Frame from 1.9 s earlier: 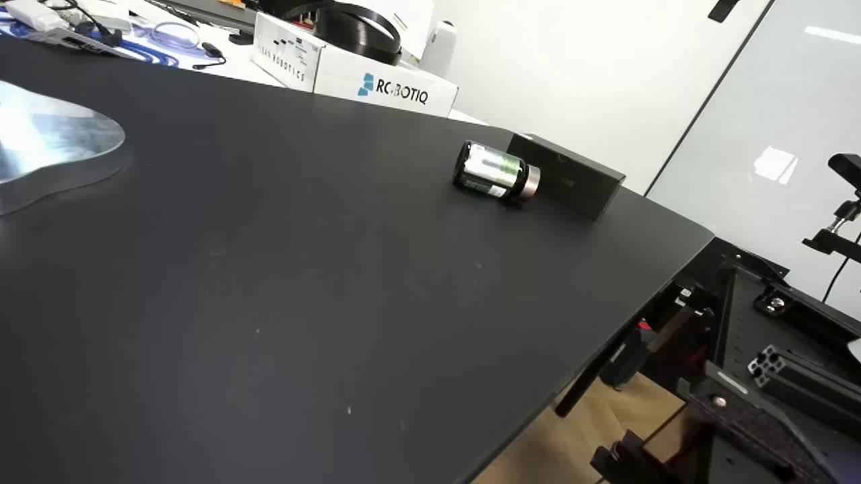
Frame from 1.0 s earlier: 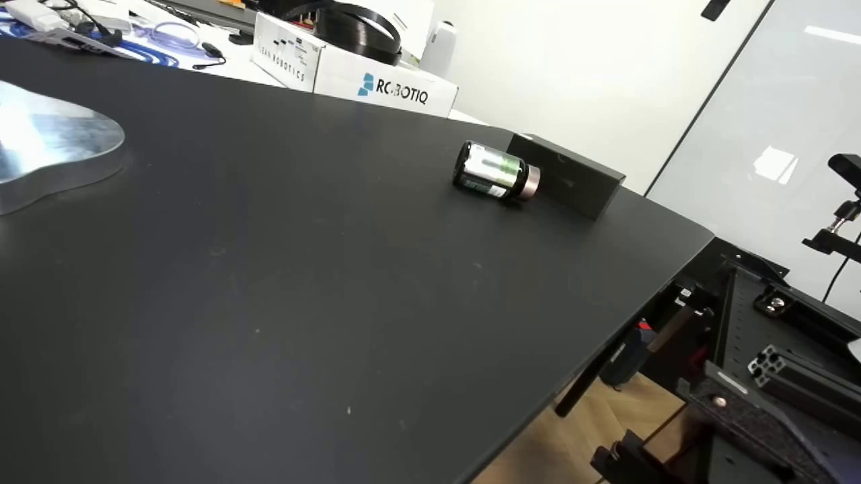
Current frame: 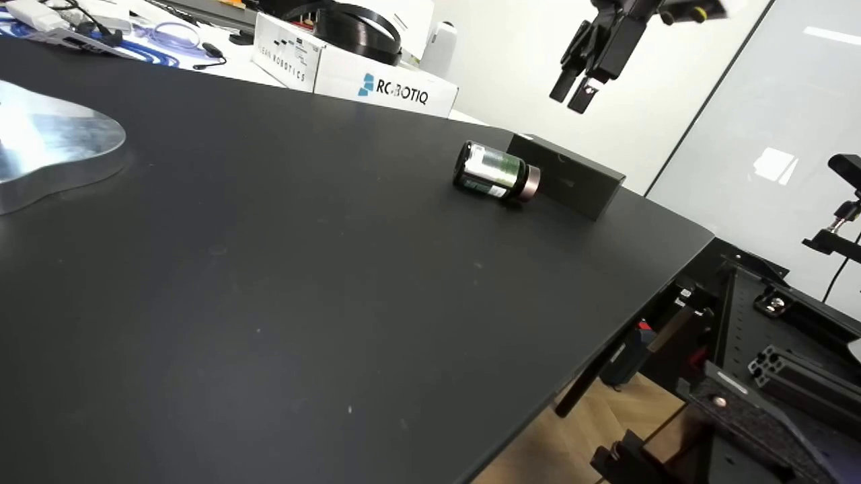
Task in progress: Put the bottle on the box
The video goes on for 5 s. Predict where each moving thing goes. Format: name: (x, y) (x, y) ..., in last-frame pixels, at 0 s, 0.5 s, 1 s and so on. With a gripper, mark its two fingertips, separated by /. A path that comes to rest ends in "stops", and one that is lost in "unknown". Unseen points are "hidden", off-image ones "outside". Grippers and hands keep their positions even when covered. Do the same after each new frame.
dark pill bottle with silver cap: (495, 172) (495, 172) (495, 172) (495, 171) (498, 160) (533, 107) (565, 64) (584, 58) (592, 71) stops
gripper: (556, 100)/(574, 110) (519, 142)/(531, 159) (501, 144)/(507, 164) (498, 160)/(503, 181) (494, 162)/(498, 178) (531, 102)/(544, 120) (559, 51)/(579, 75) (577, 41)/(601, 63) (586, 56)/(611, 76) stops

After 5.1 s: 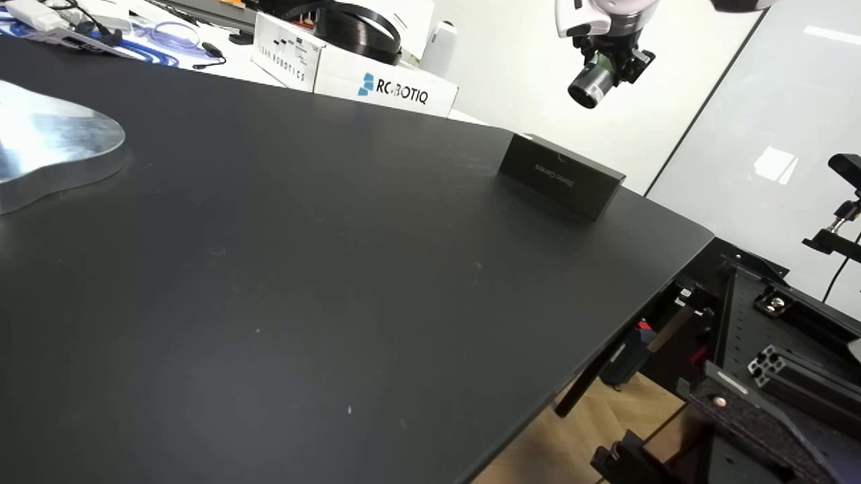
dark pill bottle with silver cap: (595, 78) (585, 89) (574, 97) (571, 103) (565, 109) (561, 111) (558, 111) (550, 109) stops
gripper: (587, 64)/(614, 82) (575, 76)/(602, 93) (565, 83)/(593, 100) (559, 92)/(587, 107) (553, 100)/(581, 115) (549, 104)/(578, 118) (547, 103)/(576, 117) (537, 99)/(567, 114) (535, 99)/(565, 113) (530, 95)/(571, 115) (528, 84)/(570, 104)

